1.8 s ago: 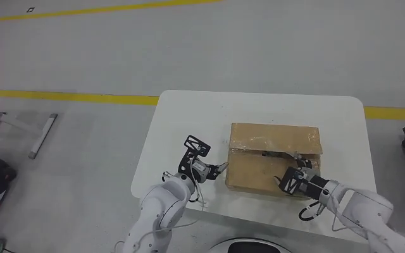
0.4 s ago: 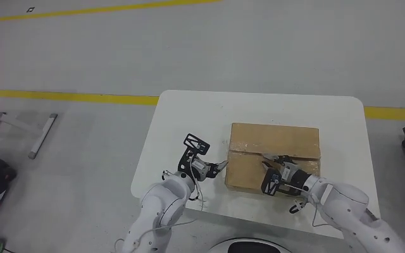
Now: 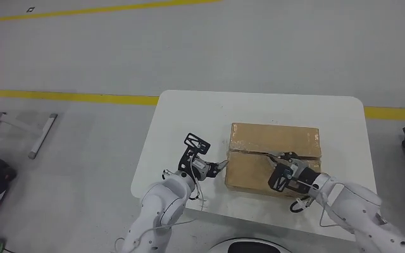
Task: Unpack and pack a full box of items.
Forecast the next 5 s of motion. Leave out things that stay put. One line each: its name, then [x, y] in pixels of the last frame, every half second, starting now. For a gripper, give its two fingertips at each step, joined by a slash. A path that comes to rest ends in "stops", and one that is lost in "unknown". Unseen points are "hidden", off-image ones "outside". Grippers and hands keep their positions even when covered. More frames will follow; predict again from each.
brown cardboard box: [274, 160] [275, 160] [287, 161] stops
clear tape strip: [274, 149] [275, 149] [287, 146] [284, 141] [286, 143] [289, 147] [289, 147] [290, 147] [290, 149] [290, 147] [283, 141]
right gripper: [268, 158]/[267, 154] [275, 142]/[278, 140] [277, 138]/[280, 136] [267, 134]/[269, 130] [273, 136]/[276, 134] [290, 144]/[292, 142] [292, 144]/[294, 142] [294, 145]/[297, 142] [294, 150]/[296, 147] [293, 145]/[296, 143] [266, 135]/[269, 132]

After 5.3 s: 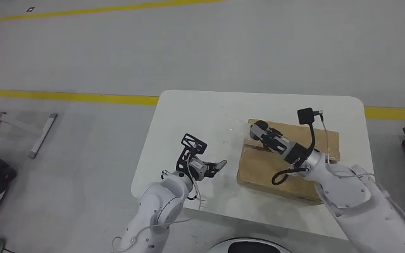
clear tape strip: [278, 138] [258, 133] [270, 137] [282, 142] [287, 145] [288, 152] [289, 153] stops
left gripper: [199, 145]/[227, 161] [190, 144]/[218, 158] [191, 144]/[219, 158] [192, 143]/[220, 158] [196, 144]/[222, 159] [198, 144]/[225, 160] [200, 145]/[226, 161] [200, 144]/[227, 161] [201, 144]/[227, 161] [209, 141]/[236, 158] [230, 138]/[254, 156]
right gripper: [251, 128]/[253, 126] [227, 123]/[229, 120] [245, 130]/[247, 127] [263, 137]/[266, 134] [282, 142]/[285, 140] [290, 151]/[292, 149] [296, 154]/[299, 152] [298, 155]/[301, 153] [297, 154]/[300, 153] [301, 153]/[303, 151] [302, 154]/[304, 152]

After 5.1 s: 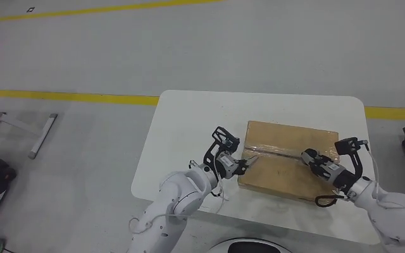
left gripper: [234, 137]/[258, 156] [242, 138]/[259, 151] [250, 139]/[260, 145] [256, 139]/[260, 141] [257, 140]/[261, 141] [258, 140]/[261, 141] [258, 140]/[262, 142] [243, 136]/[261, 147] [219, 135]/[248, 152] [193, 140]/[227, 152] [181, 143]/[217, 152]
right gripper: [302, 154]/[304, 152] [303, 155]/[305, 153] [303, 155]/[306, 153] [303, 155]/[307, 152] [305, 154]/[318, 150] [328, 153]/[346, 151] [351, 152]/[375, 152] [340, 148]/[353, 147] [321, 144]/[324, 142] [284, 143]/[288, 141] [268, 143]/[272, 141]

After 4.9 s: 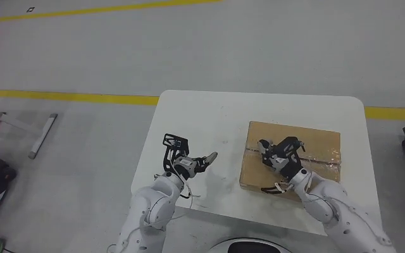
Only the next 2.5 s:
right gripper: [259, 142]/[263, 140] [304, 146]/[308, 144] [349, 149]/[353, 148] [384, 152]/[391, 151] [378, 150]/[396, 148] [372, 149]/[402, 145]

